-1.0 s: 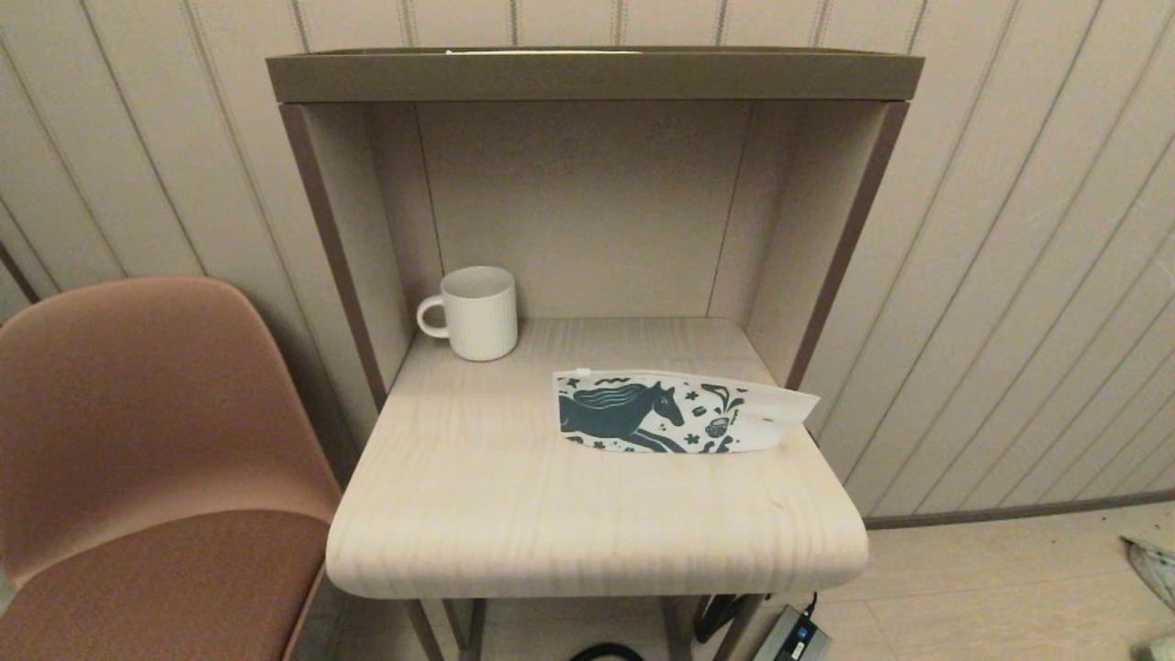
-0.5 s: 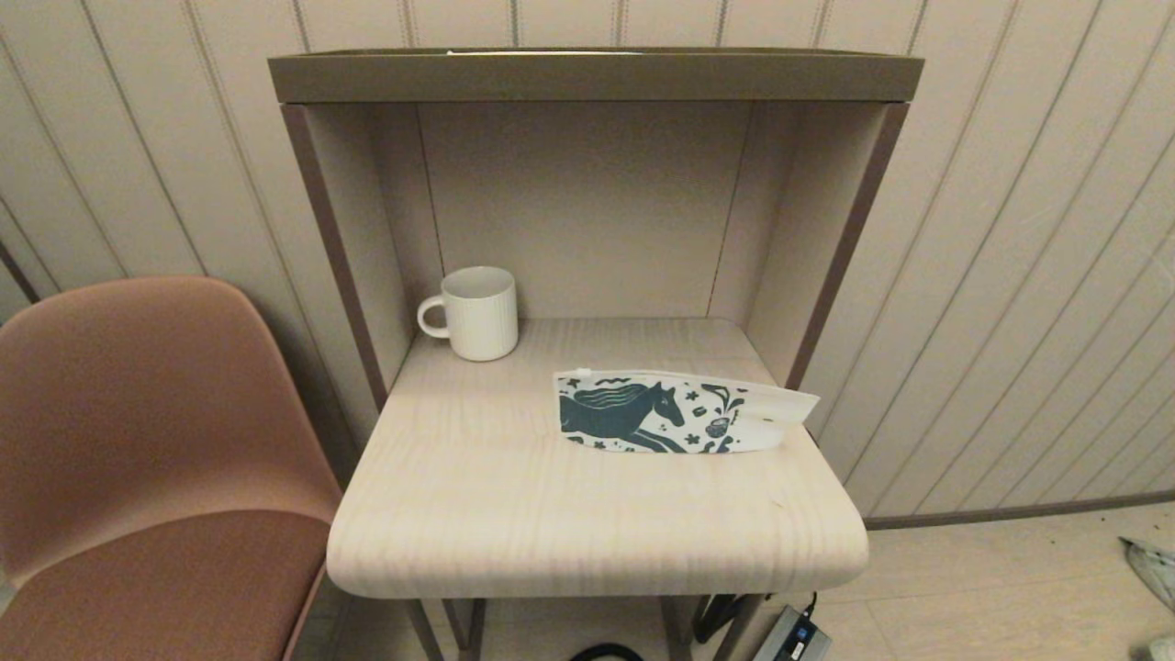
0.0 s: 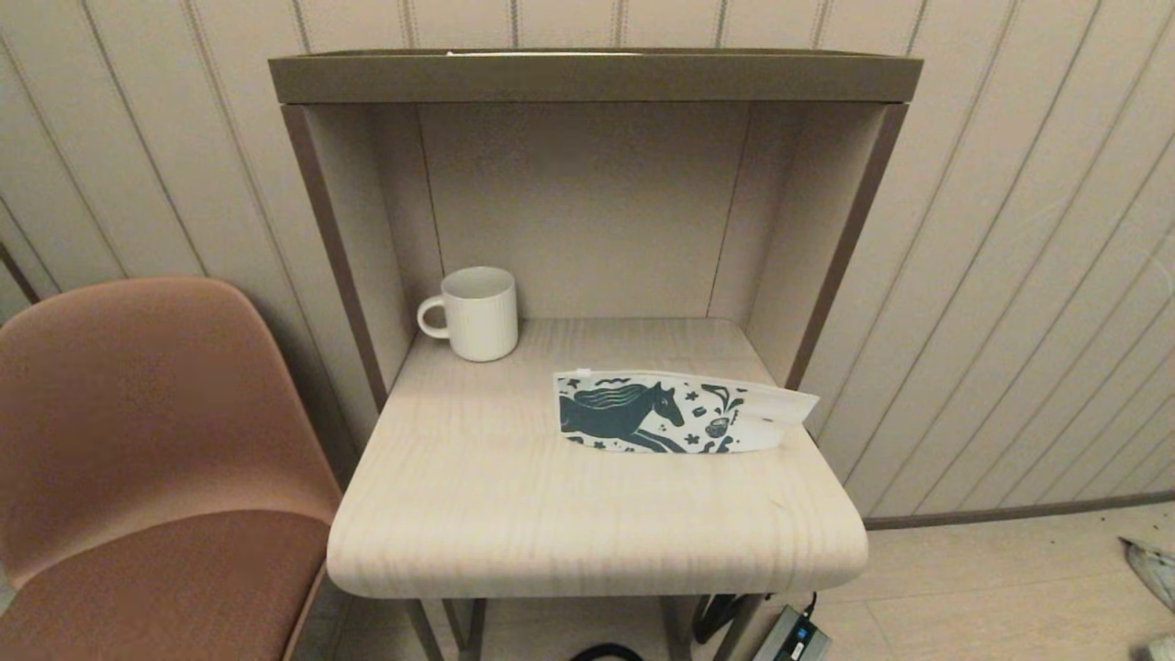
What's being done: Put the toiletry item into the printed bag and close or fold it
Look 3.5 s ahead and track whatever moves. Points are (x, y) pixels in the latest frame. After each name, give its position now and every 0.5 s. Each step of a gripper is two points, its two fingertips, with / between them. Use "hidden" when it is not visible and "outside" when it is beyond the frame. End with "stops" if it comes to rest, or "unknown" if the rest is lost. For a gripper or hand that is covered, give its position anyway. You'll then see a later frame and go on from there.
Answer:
robot's right gripper: outside outside (1153, 653)/(1157, 652) (1144, 649)/(1148, 648) outside outside outside outside

